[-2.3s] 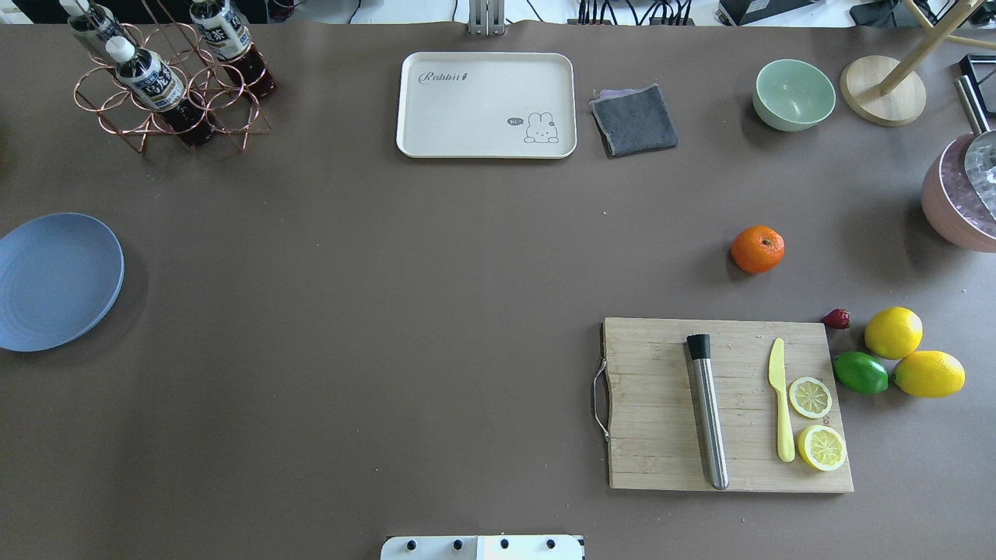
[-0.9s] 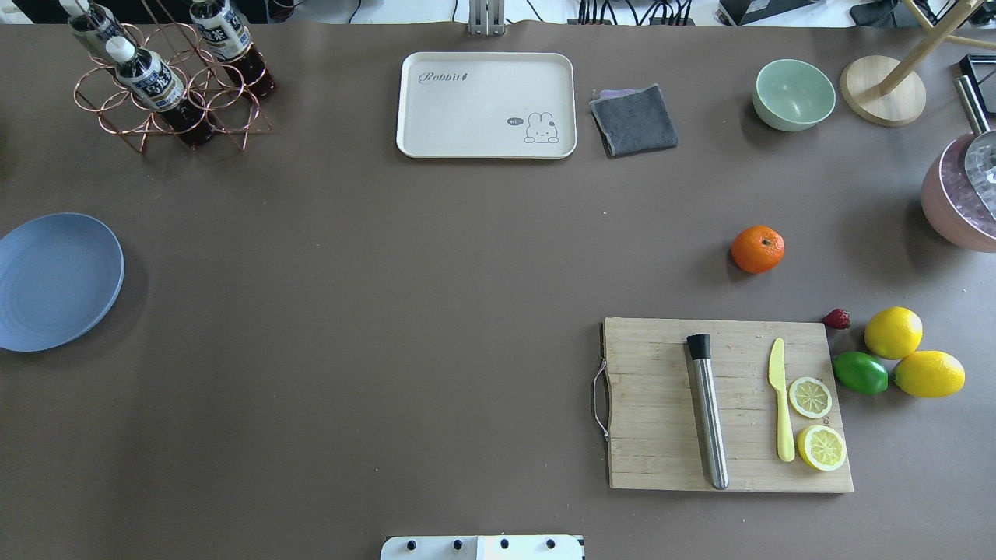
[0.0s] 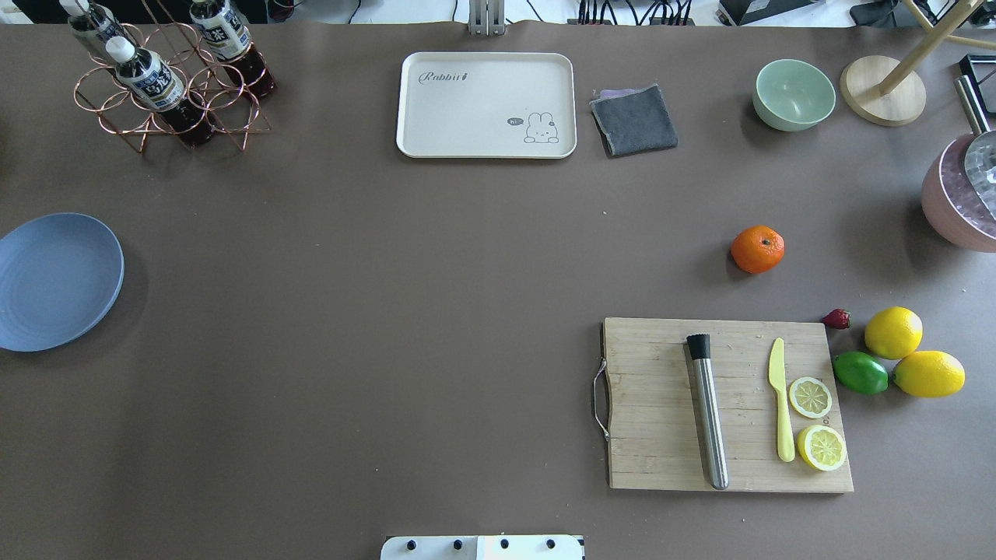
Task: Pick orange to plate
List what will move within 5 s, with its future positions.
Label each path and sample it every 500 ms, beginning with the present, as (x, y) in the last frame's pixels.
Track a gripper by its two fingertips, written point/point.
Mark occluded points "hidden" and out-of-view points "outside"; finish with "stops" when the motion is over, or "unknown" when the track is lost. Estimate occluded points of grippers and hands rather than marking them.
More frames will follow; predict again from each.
blue plate: (51, 282) (51, 282) (51, 282) (51, 282) (51, 282) (51, 282) (51, 282) (53, 281) (115, 272) (235, 256) (355, 239)
robot's left gripper: outside outside outside outside outside outside outside outside/(2, 274) outside (76, 228)/(78, 228) (258, 227)/(260, 227)
robot's right gripper: outside outside outside outside outside outside outside outside outside outside (890, 188)/(945, 182)

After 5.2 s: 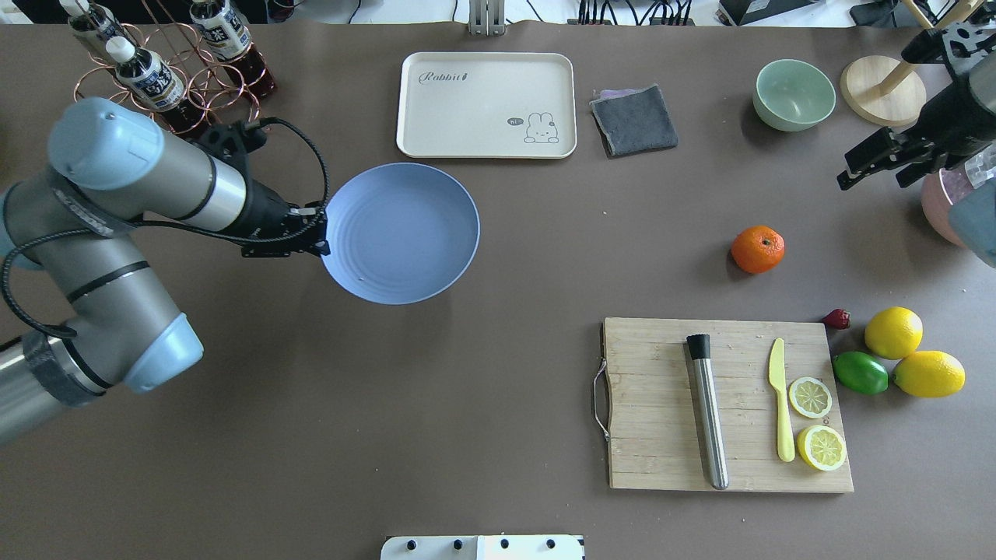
blue plate: (400, 233) (459, 276) (488, 302) (491, 307) stops
orange: (758, 249) (758, 249) (758, 249) (758, 249) (758, 249) (755, 247) (699, 224) (587, 255) (521, 309) (507, 322) (506, 321)
robot's left gripper: (317, 249)/(319, 248) (402, 304)/(404, 303) (412, 319)/(415, 319) (420, 326)/(422, 325) (408, 330)/(440, 320) (397, 330)/(446, 314) (364, 290)/(417, 272) (230, 218)/(287, 206) (174, 190)/(232, 178) (157, 189)/(216, 176) (156, 189)/(215, 176)
robot's right gripper: (845, 185)/(900, 181) (752, 190)/(808, 190) (721, 212)/(777, 212) (736, 237)/(791, 231) (739, 246)/(793, 239) (739, 247)/(783, 242) (685, 222)/(728, 220) (567, 249)/(612, 252) (497, 306)/(543, 308) (487, 321)/(532, 322) (481, 322)/(539, 323)

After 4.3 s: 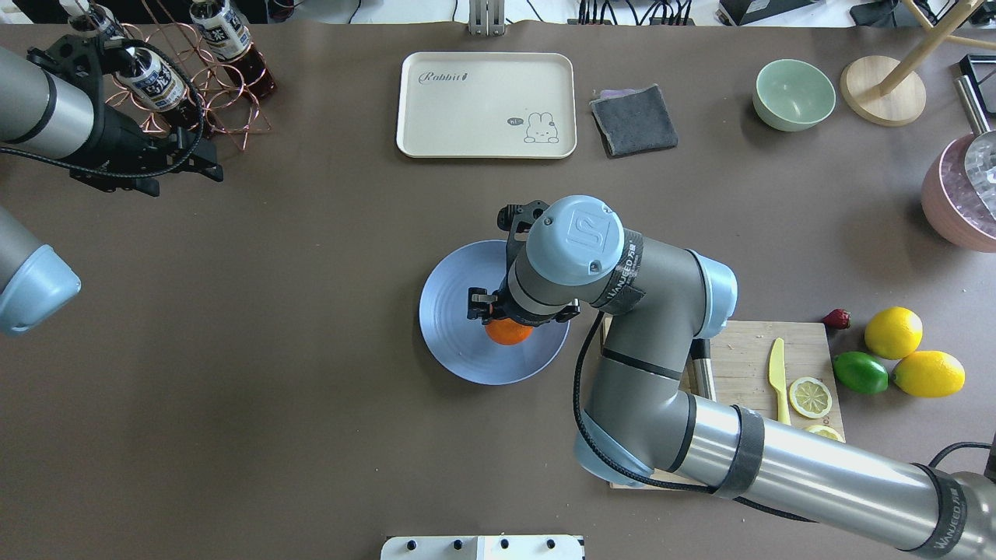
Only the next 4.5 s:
robot's left gripper: (159, 189)/(218, 176) (156, 189)/(215, 176) (145, 181)/(205, 168) (7, 126)/(75, 126) outside outside outside outside outside outside
robot's right gripper: (487, 318)/(532, 320) (484, 324)/(535, 325) (527, 275)/(586, 280) (766, 167)/(825, 171) outside outside outside outside outside outside

